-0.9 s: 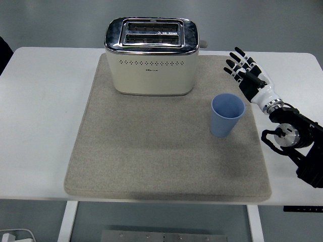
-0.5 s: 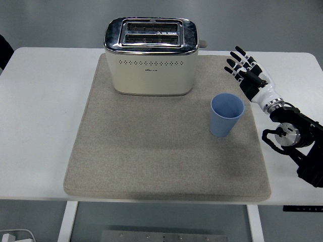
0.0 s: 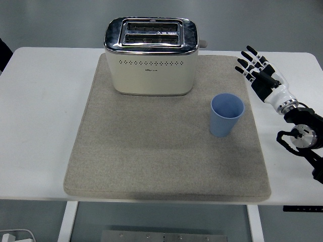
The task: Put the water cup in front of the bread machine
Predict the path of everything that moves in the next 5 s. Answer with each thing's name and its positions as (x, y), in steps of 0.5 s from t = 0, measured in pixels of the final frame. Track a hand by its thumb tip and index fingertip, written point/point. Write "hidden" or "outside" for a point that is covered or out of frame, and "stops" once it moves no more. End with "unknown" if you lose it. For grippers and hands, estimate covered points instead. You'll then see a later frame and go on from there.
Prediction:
blue plastic cup: (226, 114) (226, 114) (226, 114) (226, 114) (226, 114) (225, 114) (223, 116) (219, 115) (214, 110) (188, 105) (162, 106)
black and white robot hand: (253, 73)/(247, 46) (283, 91)/(272, 62) (272, 100)/(267, 73) (255, 111)/(255, 84) (237, 121)/(240, 93) (228, 125)/(234, 99) (221, 125)/(231, 100) (216, 122)/(227, 99) (211, 114)/(222, 92) (185, 110)/(195, 86) (158, 111)/(168, 84)

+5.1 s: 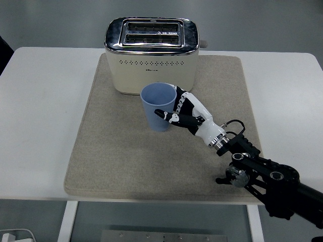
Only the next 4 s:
blue plastic cup: (158, 106) (150, 107) (150, 108) (150, 111) (148, 111) (149, 114) (145, 114) stops
black and white robot hand: (155, 111)/(165, 84) (147, 112)/(156, 85) (146, 113)/(156, 87) (146, 116)/(155, 89) (143, 118)/(148, 87) (144, 119)/(151, 86) (159, 114)/(165, 82) (187, 98)/(194, 68) (219, 86)/(216, 60)

